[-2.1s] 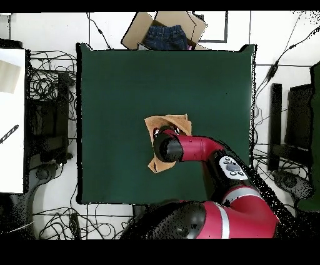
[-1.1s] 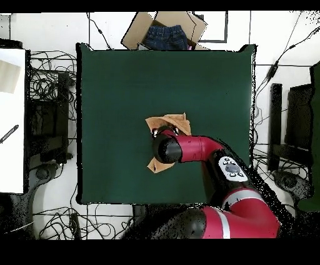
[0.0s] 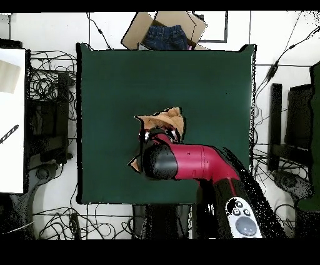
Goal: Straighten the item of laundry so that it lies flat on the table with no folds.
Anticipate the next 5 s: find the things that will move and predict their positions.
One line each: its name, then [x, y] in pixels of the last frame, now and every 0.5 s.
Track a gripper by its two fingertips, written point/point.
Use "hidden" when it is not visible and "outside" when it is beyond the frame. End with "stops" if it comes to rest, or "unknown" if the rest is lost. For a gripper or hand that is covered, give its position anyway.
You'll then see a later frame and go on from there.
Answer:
orange towel: [158, 138] [156, 136] [157, 129] stops
gripper: [160, 127]/[160, 127] [155, 128]/[156, 128] [149, 128]/[160, 126] [148, 129]/[160, 127] [142, 125]/[153, 123] [138, 115]/[149, 113] [138, 122]/[147, 120] [137, 129]/[146, 127] [137, 133]/[146, 130] [139, 133]/[148, 131] [141, 128]/[150, 127]

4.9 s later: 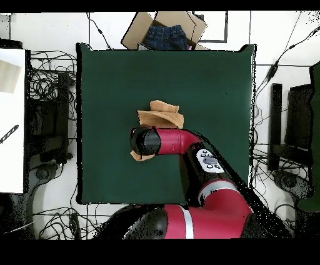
gripper: [139, 130]/[149, 129] [144, 125]/[153, 125] [149, 126]/[158, 128] [149, 127]/[158, 129] [149, 126]/[158, 128] [149, 127]/[158, 130] [149, 133]/[157, 137] [153, 135]/[162, 139] [155, 135]/[163, 139] [158, 132]/[167, 136] [159, 130]/[168, 135]

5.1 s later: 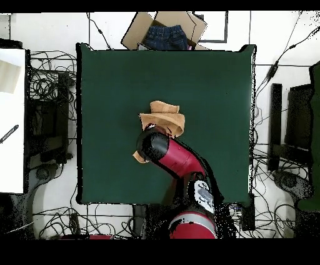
orange towel: [159, 130] [159, 130] [159, 130] [160, 130] [161, 130] [161, 130] [161, 130] [160, 130] [156, 133] [154, 139] [154, 141]
gripper: [155, 127]/[164, 131] [151, 119]/[160, 124] [157, 120]/[166, 124] [166, 122]/[174, 126] [166, 121]/[173, 126] [168, 123]/[171, 124] [169, 123]/[170, 123] [167, 123]/[168, 123] [163, 129]/[163, 129] [165, 132]/[166, 132] [163, 134]/[164, 135]

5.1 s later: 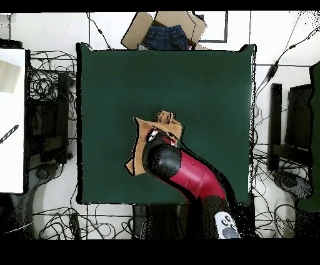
gripper: [159, 133]/[164, 136] [154, 132]/[164, 136] [156, 132]/[166, 136] [145, 127]/[155, 130] [149, 122]/[159, 126] [146, 126]/[155, 131] [142, 131]/[148, 138] [143, 131]/[148, 139] [145, 131]/[150, 139] [149, 122]/[154, 130] [150, 119]/[155, 127]

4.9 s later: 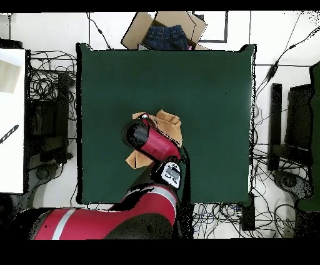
gripper: [151, 119]/[155, 127] [150, 119]/[155, 127] [147, 118]/[152, 125] [138, 118]/[143, 126] [142, 113]/[148, 121] [147, 109]/[153, 117] [148, 110]/[154, 118] [152, 111]/[157, 119] [154, 113]/[159, 121] [154, 112]/[159, 120] [157, 116]/[157, 117]

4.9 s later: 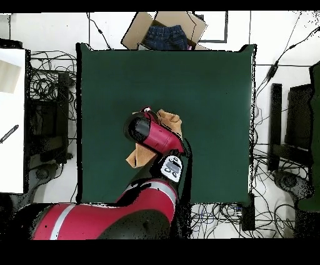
gripper: [156, 114]/[159, 118] [157, 117]/[157, 117] [157, 117]/[157, 117] [157, 117]/[157, 117] [147, 121]/[147, 121] [149, 123]/[149, 123] [156, 130]/[156, 130] [147, 135]/[153, 143] [151, 135]/[156, 143] [151, 132]/[156, 140] [149, 129]/[153, 137]

